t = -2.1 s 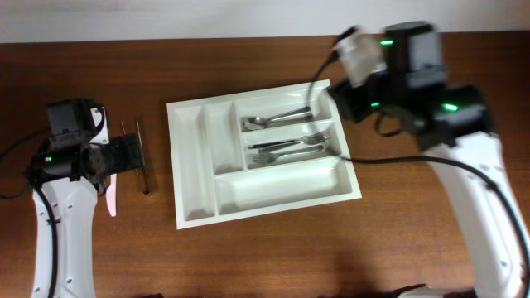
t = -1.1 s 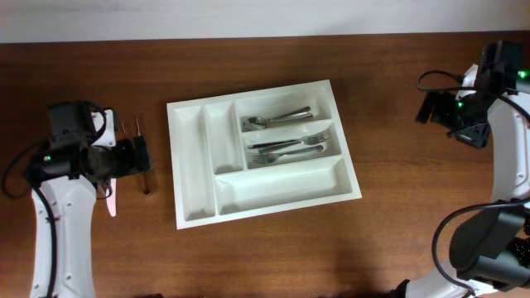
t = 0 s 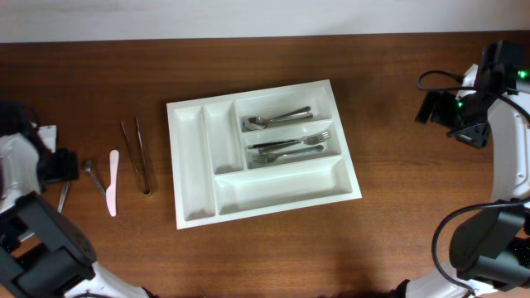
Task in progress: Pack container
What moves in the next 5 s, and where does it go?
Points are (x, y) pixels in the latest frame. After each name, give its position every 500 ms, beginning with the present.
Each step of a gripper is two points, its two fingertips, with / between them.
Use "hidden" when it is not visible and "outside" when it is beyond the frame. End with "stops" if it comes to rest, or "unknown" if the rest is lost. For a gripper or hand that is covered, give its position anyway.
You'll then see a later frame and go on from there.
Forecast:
small metal teaspoon: (65, 185) (65, 185) (65, 185) (65, 185) hidden (116, 108) (165, 121) (214, 135) (230, 140) stops
robot's left gripper: (35, 183)/(72, 177) (48, 182)/(74, 181) (54, 182)/(76, 182) (66, 183)/(72, 183) (70, 182)/(70, 182) (133, 97)/(133, 97) (234, 108)/(234, 108) (230, 126)/(232, 126) (191, 125)/(218, 124) (74, 147)/(111, 134) (87, 190)/(114, 176)

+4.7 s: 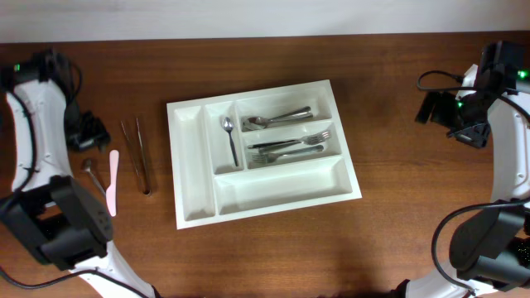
small metal teaspoon: (95, 179) hidden hidden hidden (95, 179) (92, 180) (88, 181) (83, 176) (76, 155) hidden (227, 145)
robot's left gripper: (69, 168)/(103, 153) (90, 187)/(117, 174) (103, 190)/(124, 179) (67, 182)/(93, 166) (69, 184)/(93, 169) (79, 187)/(100, 174) (87, 186)/(96, 180) (82, 180)/(82, 180) (115, 127)/(115, 127) (215, 122)/(215, 122) (221, 145)/(237, 142)

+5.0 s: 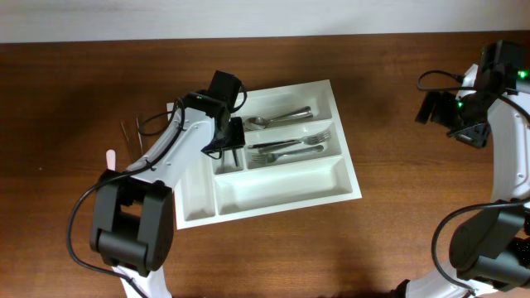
pink plastic knife: (111, 183) hidden (111, 183) (111, 183) (111, 183) (111, 183) (112, 183) (99, 179) (182, 166) (252, 164) (268, 196)
robot's left gripper: (221, 145)/(237, 142) (139, 130)/(172, 123) (80, 173)/(110, 163) (92, 175)/(116, 167) (101, 184)/(123, 177) (105, 188)/(123, 181) (113, 185)/(117, 183) (102, 177)/(104, 176) (162, 139)/(165, 139) (259, 169)/(261, 171) (251, 171)/(259, 196)

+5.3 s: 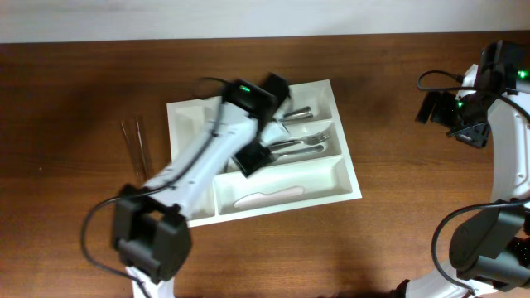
metal tongs: (138, 157) (138, 157) (138, 157) (138, 156) (135, 156) (166, 128) (187, 146) (195, 157) (199, 161) stops
robot's left gripper: (228, 147)/(247, 169) (117, 141)/(152, 134) (129, 178)/(157, 163) (143, 179)/(150, 175) (141, 179)/(144, 178) (155, 128)/(160, 126) (189, 166)/(194, 165) (173, 177)/(205, 172) (95, 154)/(149, 145) (28, 169)/(85, 148) (42, 151)/(96, 128)

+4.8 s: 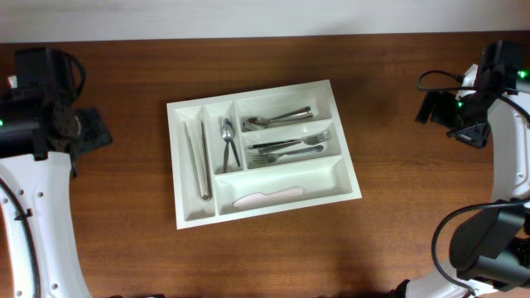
robot's left gripper: (37, 157)/(91, 134) (45, 151)/(98, 128) (46, 151)/(99, 127) (46, 150)/(99, 127) (46, 150)/(99, 127) (46, 150)/(99, 127) (46, 150)/(99, 127) (46, 150)/(99, 127) (35, 170)/(88, 138) (107, 199)/(147, 180) (122, 213)/(154, 192)
robot's right gripper: (417, 119)/(455, 136) (415, 119)/(454, 136) (412, 55)/(463, 63) (444, 106)/(501, 120) (404, 187)/(446, 200) (392, 197)/(431, 209) stops

